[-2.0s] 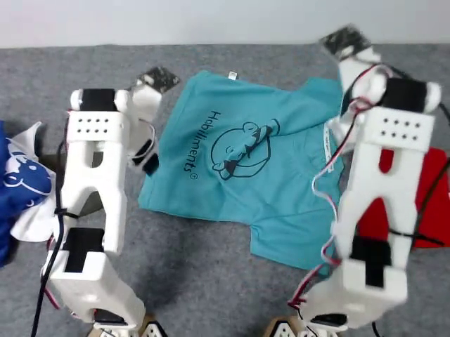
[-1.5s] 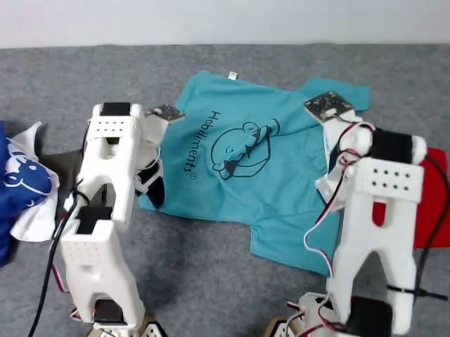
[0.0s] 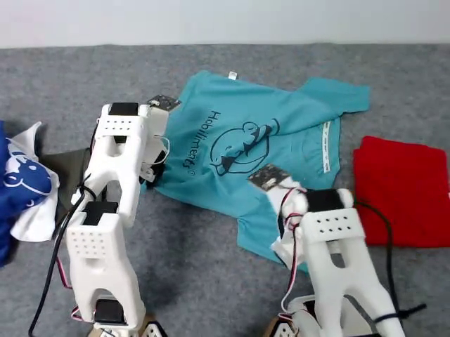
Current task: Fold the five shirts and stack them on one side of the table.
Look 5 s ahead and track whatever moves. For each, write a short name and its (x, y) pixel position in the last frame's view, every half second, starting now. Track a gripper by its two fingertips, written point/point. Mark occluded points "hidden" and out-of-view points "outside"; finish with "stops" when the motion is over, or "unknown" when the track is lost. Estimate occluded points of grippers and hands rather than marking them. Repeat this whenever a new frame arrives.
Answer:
teal printed T-shirt: (252, 159) (252, 159) (252, 159) (253, 147) (256, 127) (261, 118) (266, 128) (259, 183) (240, 192) (238, 158) (238, 164)
left gripper: (149, 187)/(144, 185) (149, 187)/(144, 185) (149, 187)/(144, 185) (146, 158)/(141, 156) (140, 110)/(135, 108) (119, 74)/(113, 72) (88, 58)/(80, 56) (77, 96)/(67, 91) (134, 126)/(128, 123) (132, 87)/(127, 84) (136, 103)/(130, 101)
right gripper: (291, 268)/(311, 258) (294, 264)/(308, 258) (298, 261)/(306, 257) (311, 222)/(317, 220) (332, 161)/(338, 158) (384, 98)/(390, 96) (443, 55)/(449, 55) (428, 94)/(433, 94) (357, 84)/(363, 81) (334, 44)/(340, 42) (322, 67)/(328, 65)

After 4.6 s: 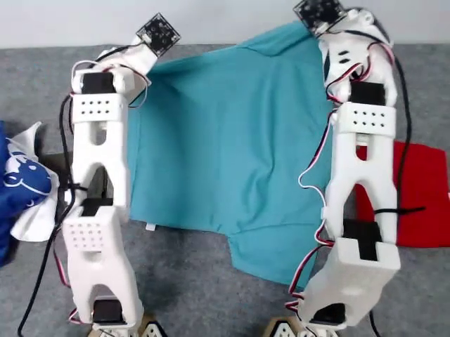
teal printed T-shirt: (238, 151) (238, 167) (234, 183) (231, 194) (229, 197) stops
left gripper: (132, 79)/(127, 76) (136, 110)/(131, 107) (130, 146)/(125, 144) (126, 171)/(119, 170) (126, 178)/(113, 178) (125, 185)/(108, 186) (146, 202)/(129, 200) (199, 234)/(191, 223) (252, 265)/(253, 247) (259, 279)/(263, 255) (264, 273)/(266, 255)
right gripper: (330, 36)/(336, 34) (320, 74)/(326, 72) (327, 127)/(332, 125) (329, 171)/(335, 169) (326, 203)/(333, 199) (322, 235)/(332, 230) (320, 254)/(330, 248) outside outside outside outside

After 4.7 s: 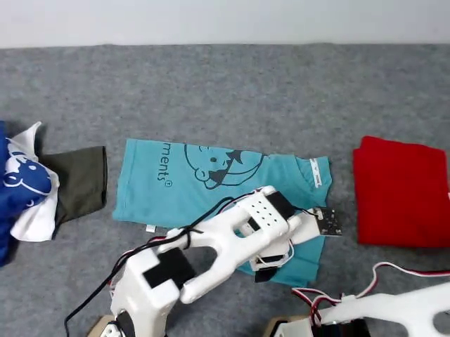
teal printed T-shirt: (226, 200) (227, 198) (227, 195) (226, 191) (225, 189) (225, 189) (225, 189) (225, 189) (225, 189) (225, 189) (217, 185)
left gripper: (257, 282)/(262, 257) (268, 267)/(269, 253) (271, 248)/(271, 242) (262, 225)/(261, 220) (250, 207)/(248, 202) (232, 195)/(228, 190) (213, 184)/(209, 178) (193, 178)/(184, 172) (168, 182)/(151, 174) (143, 185)/(118, 176) (134, 170)/(125, 167)

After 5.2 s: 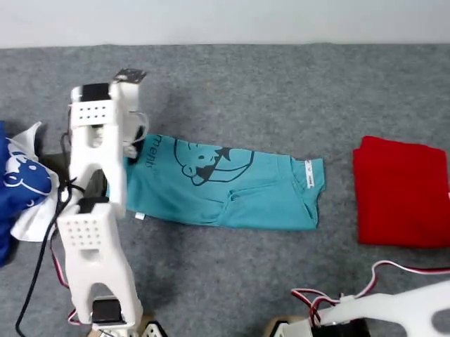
teal printed T-shirt: (213, 184) (232, 183) (249, 186) (266, 190) (269, 190) (269, 190) (269, 190) (269, 190) (269, 191) stops
left gripper: (131, 163)/(126, 161) (203, 160)/(198, 157) (250, 173)/(245, 167) (297, 185)/(291, 178) (290, 169)/(281, 161) (237, 160)/(227, 154) (138, 175)/(126, 172) (95, 213)/(83, 212) (92, 227)/(79, 227) (94, 235)/(82, 235) (94, 235)/(82, 235)
right gripper: outside outside outside outside outside outside (330, 226)/(340, 223) (280, 206)/(289, 202) (262, 205)/(269, 201) (255, 210)/(261, 206) (255, 211)/(261, 208)

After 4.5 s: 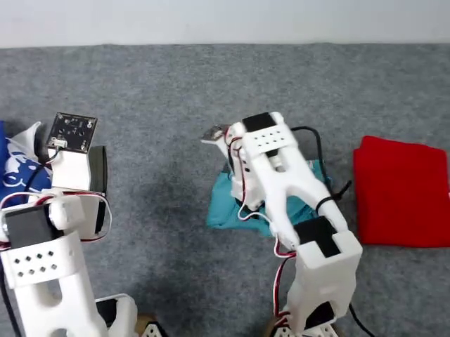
right gripper: (255, 210)/(261, 206) (255, 211)/(261, 208) (255, 213)/(261, 209) (251, 203)/(258, 200) (244, 178)/(250, 175) (233, 159)/(240, 156) (241, 155)/(248, 151) (269, 166)/(278, 160) (284, 177)/(298, 168) (296, 180)/(310, 171) (303, 172)/(311, 167)

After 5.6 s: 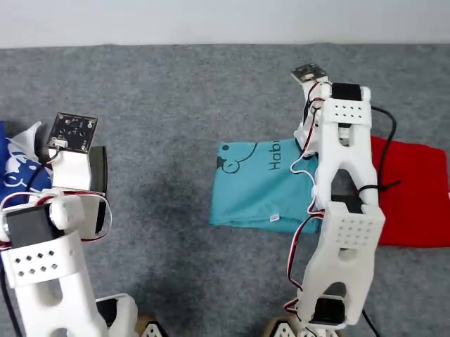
teal printed T-shirt: (267, 185) (270, 185) (270, 185) (270, 186) (271, 186) (268, 173) (265, 161) (264, 156) stops
right gripper: (309, 157)/(315, 154) (316, 159)/(323, 154) (293, 174)/(314, 166) (287, 201)/(314, 191) (288, 201)/(311, 192) (291, 176)/(308, 169) (295, 150)/(306, 146) (287, 146)/(300, 142) (272, 154)/(294, 151) (265, 166)/(297, 163) (270, 169)/(291, 166)

